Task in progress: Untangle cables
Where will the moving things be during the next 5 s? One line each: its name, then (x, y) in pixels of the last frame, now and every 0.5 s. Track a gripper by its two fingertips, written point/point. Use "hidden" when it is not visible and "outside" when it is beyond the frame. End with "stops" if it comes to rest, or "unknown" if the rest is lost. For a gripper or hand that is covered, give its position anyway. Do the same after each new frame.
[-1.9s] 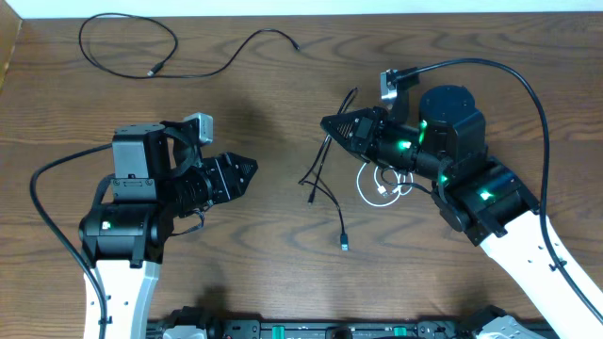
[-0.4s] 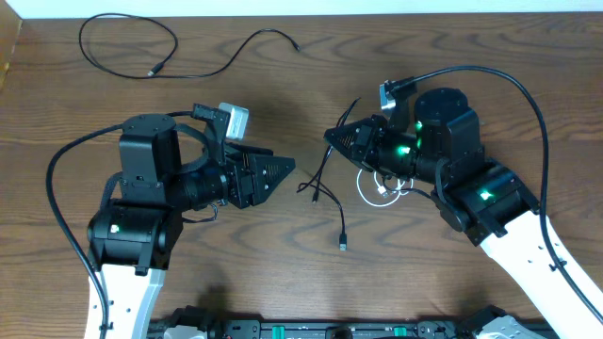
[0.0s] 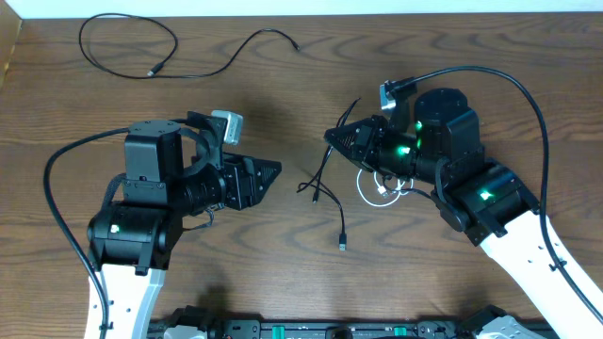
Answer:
short black USB cable: (327, 169) (329, 168) (329, 168) (329, 168) (329, 168) (329, 168) (329, 168) (321, 171) (314, 174) (306, 177) (304, 180)
robot's left gripper: (255, 161)/(279, 167) (232, 164)/(259, 165) (227, 163)/(260, 165) (227, 165)/(261, 167) (227, 166)/(261, 168) (227, 167)/(261, 169) (232, 168)/(265, 170) (270, 165)/(294, 181) (286, 167)/(304, 189) (292, 171)/(306, 194) (295, 172)/(306, 194)
robot's right gripper: (327, 135)/(327, 135) (329, 133)/(329, 133) (329, 133)/(329, 133) (329, 133)/(329, 133) (329, 133)/(329, 133) (329, 133)/(329, 133) (329, 133)/(329, 133) (327, 131)/(327, 131) (307, 142)/(307, 142) (293, 147)/(293, 147) (288, 153)/(288, 153)

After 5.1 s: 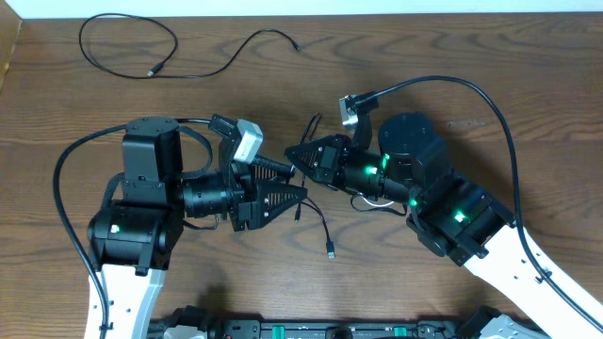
short black USB cable: (303, 181) (301, 185) (300, 182) (299, 180) (297, 178) (294, 177) (290, 176) stops
robot's left gripper: (295, 173)/(306, 192) (299, 180)/(300, 181) (299, 180)/(300, 181) (294, 173)/(295, 174) (289, 168)/(290, 169) (280, 163)/(281, 163) (275, 162)/(276, 162) (273, 161)/(275, 162) (273, 164)/(275, 165) stops
robot's right gripper: (287, 153)/(287, 153) (287, 153)/(287, 153) (287, 154)/(287, 154) (286, 155)/(291, 157) (308, 153)/(346, 167) (372, 159)/(418, 175) (434, 162)/(482, 187) (445, 169)/(494, 195) stops

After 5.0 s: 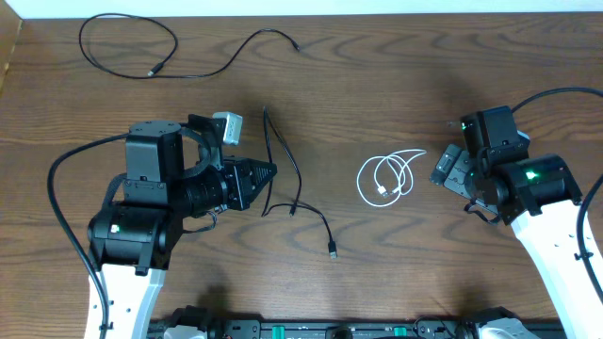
short black USB cable: (288, 178) (288, 178) (288, 178) (288, 177) (284, 167) (279, 159) (273, 153) (252, 115) (246, 59) (217, 93) (168, 110)
robot's left gripper: (273, 168)/(275, 168) (273, 168)/(275, 168) (273, 167)/(275, 167) (273, 162)/(275, 162) (269, 152)/(270, 152) (265, 143)/(267, 142) (258, 137)/(260, 137) (240, 69)/(242, 69) (251, 28)/(252, 27) (192, 61)/(193, 60) (111, 94)/(111, 93)

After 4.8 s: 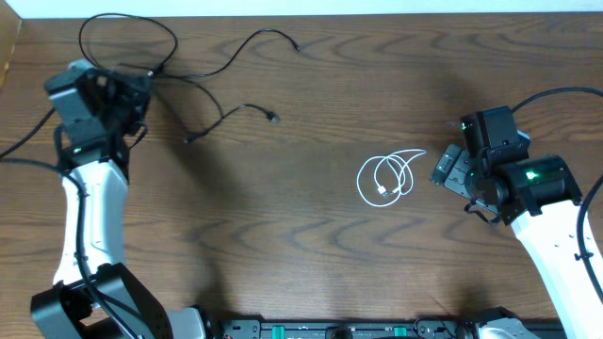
short black USB cable: (186, 102) (141, 122) (128, 138) stops
robot's left gripper: (141, 81)/(141, 80) (78, 103)/(79, 102) (44, 141)/(72, 108) (111, 119)/(133, 89) (256, 163)/(293, 152) (268, 190)/(310, 191) (269, 189)/(313, 192) (232, 219)/(280, 222) stops
robot's right gripper: (446, 169)/(495, 195) (446, 169)/(495, 195) (446, 169)/(495, 195) (446, 169)/(495, 195) (446, 169)/(495, 195) (423, 164)/(468, 190) (418, 173)/(463, 199) (414, 180)/(442, 193) (408, 166)/(422, 173) (400, 166)/(409, 170) (402, 171)/(402, 171)

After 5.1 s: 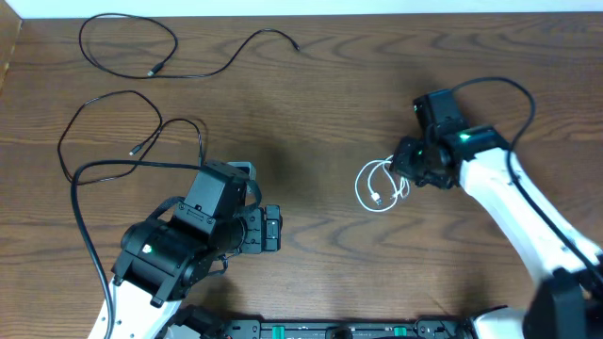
white USB cable: (387, 179) (392, 113) (376, 176) (363, 197) (359, 202) (356, 193) (353, 192) (352, 193) (352, 198) stops
robot's left gripper: (232, 220)/(280, 223) (232, 220)/(280, 223) (234, 219)/(282, 218) (277, 196)/(316, 180) (305, 179)/(319, 137) (300, 166)/(332, 143) (308, 168)/(345, 189) (316, 167)/(352, 188) (323, 164)/(349, 180) (332, 170)/(348, 181) (337, 173)/(348, 181)
robot's right gripper: (400, 164)/(400, 164) (408, 113)/(408, 113) (394, 162)/(394, 162) (385, 198)/(385, 198) (381, 197)/(381, 197) (373, 186)/(373, 186) (370, 181)/(370, 181) (367, 187)/(367, 187) stops

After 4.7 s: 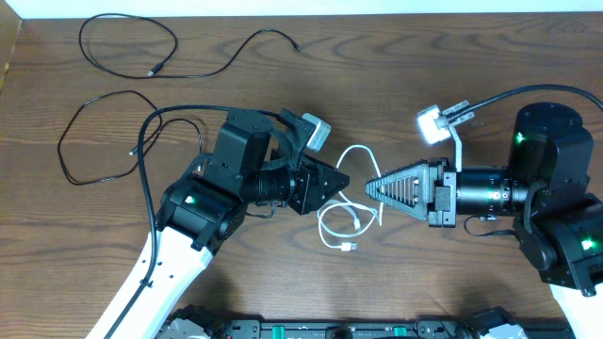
white USB cable: (351, 202) (352, 198) (352, 196) (351, 198) (349, 203) (355, 192) (337, 194) (316, 182) (266, 173) (195, 169) (126, 188)
robot's left gripper: (334, 171)/(349, 181) (339, 175)/(347, 181) (340, 176)/(346, 180) (342, 177)/(344, 178) (342, 177)/(344, 178) (343, 175)/(345, 175) (319, 175)/(320, 176) (302, 172)/(304, 172) (259, 153)/(261, 153) (162, 161)/(163, 159) (75, 195)/(75, 193)
robot's right gripper: (366, 189)/(366, 189) (366, 189)/(366, 189) (366, 189)/(366, 189) (366, 189)/(366, 189) (367, 188)/(367, 188) (370, 183)/(370, 183) (395, 198)/(399, 198) (395, 192)/(440, 200) (396, 194)/(441, 202) (394, 192)/(439, 201) (389, 189)/(434, 199)

